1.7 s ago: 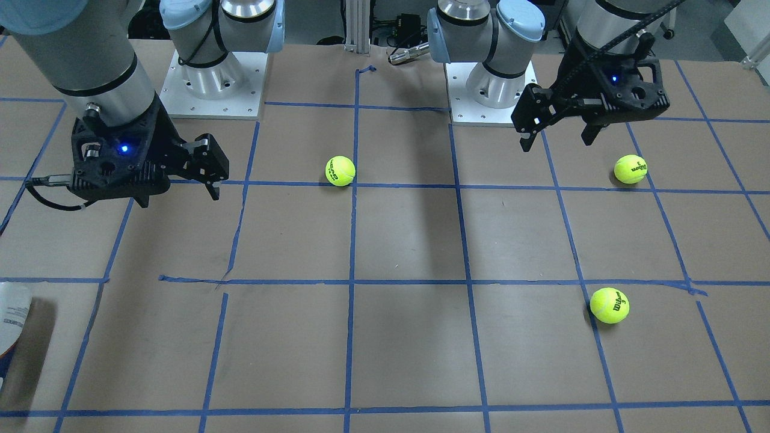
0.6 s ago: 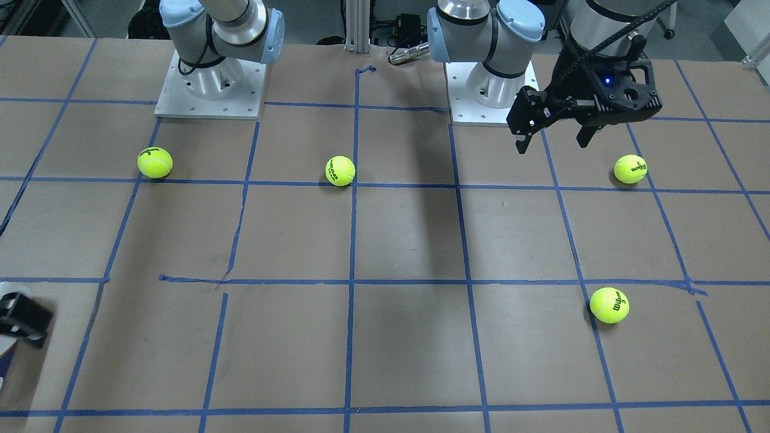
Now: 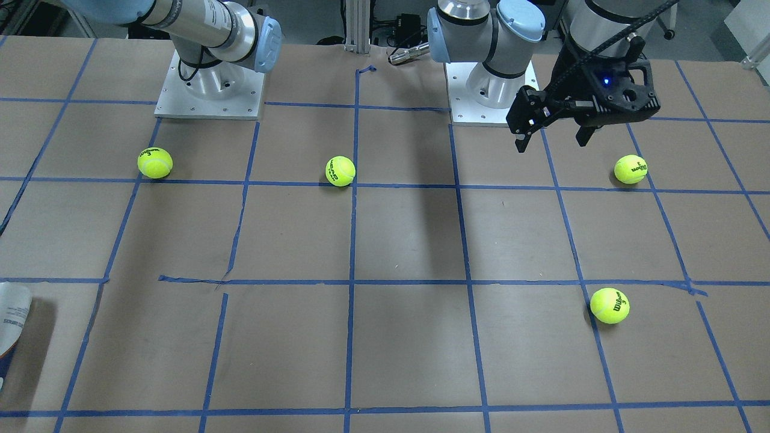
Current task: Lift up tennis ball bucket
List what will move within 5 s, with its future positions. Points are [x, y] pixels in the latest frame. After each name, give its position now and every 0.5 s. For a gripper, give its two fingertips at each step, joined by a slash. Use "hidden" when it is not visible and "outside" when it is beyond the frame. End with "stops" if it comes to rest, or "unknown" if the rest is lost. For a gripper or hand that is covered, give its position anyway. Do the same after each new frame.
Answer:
clear tennis ball can with white and blue label: [2, 333] [2, 333] [2, 333] [2, 332] [2, 331] [2, 330] [63, 337] [125, 345] [187, 353] [247, 338] [305, 321]
robot's right gripper: outside outside outside [1, 397]/outside [3, 398]/outside outside [1, 390]/outside [110, 388]/[57, 412] [266, 354]/[239, 397] [375, 311]/[375, 351] [410, 280]/[419, 314]

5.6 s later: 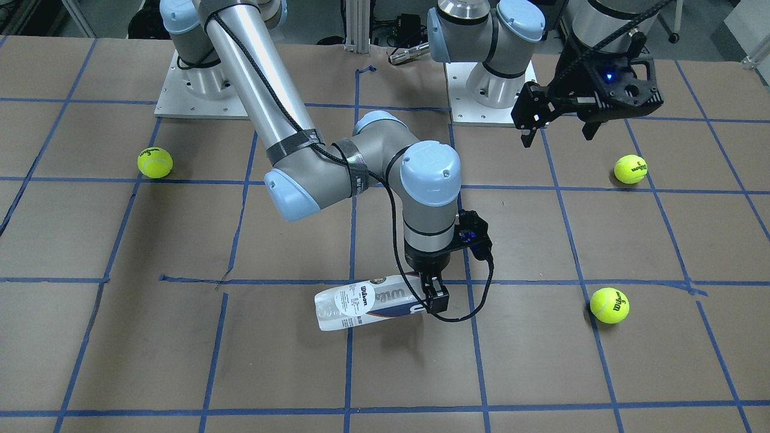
clear tennis ball can with white and blue label: [373, 302] [378, 316] [383, 331] [391, 359] [394, 372] [391, 361] [387, 349] [390, 358] [393, 368] stops
robot's left gripper: [584, 138]/[528, 145] [585, 140]/[529, 147] [584, 149]/[529, 156] [546, 196]/[497, 197] [506, 271]/[462, 269] [481, 327]/[444, 329] [471, 347]/[437, 353] [463, 333]/[431, 341] [457, 334]/[427, 343] [454, 344]/[425, 355] [448, 347]/[420, 358]
robot's right gripper: [419, 277]/[429, 308] [410, 280]/[421, 320] [351, 284]/[343, 334] [300, 266]/[270, 317] [258, 182]/[213, 226] [243, 150]/[195, 191] [243, 137]/[186, 168] [204, 147]/[133, 153] [195, 127]/[125, 135] [193, 116]/[122, 124] [190, 119]/[121, 126]

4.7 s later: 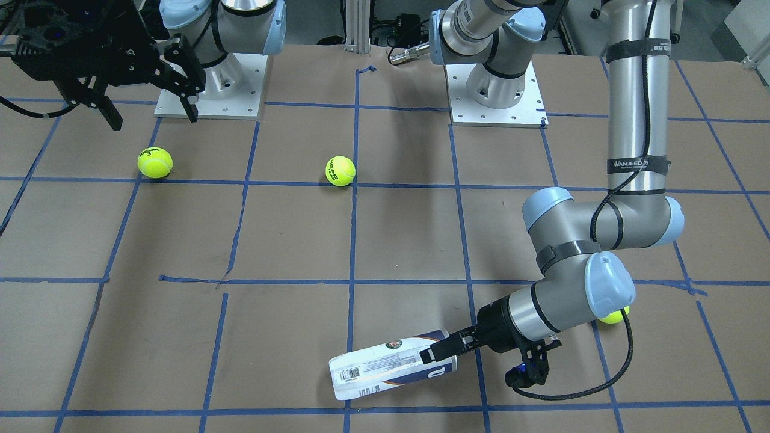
clear tennis ball can with white and blue label: [393, 366] [388, 366] [398, 365] [418, 358] [462, 333] [451, 329] [444, 327] stops
robot's left gripper: [452, 346]/[423, 358] [442, 348]/[416, 359] [425, 353]/[419, 356] [446, 354]/[443, 355] [470, 320]/[467, 321] [449, 317]/[445, 318] [435, 317]/[431, 317] [436, 314]/[419, 316] [454, 289]/[398, 294] [495, 229]/[431, 227] [559, 181]/[497, 176]

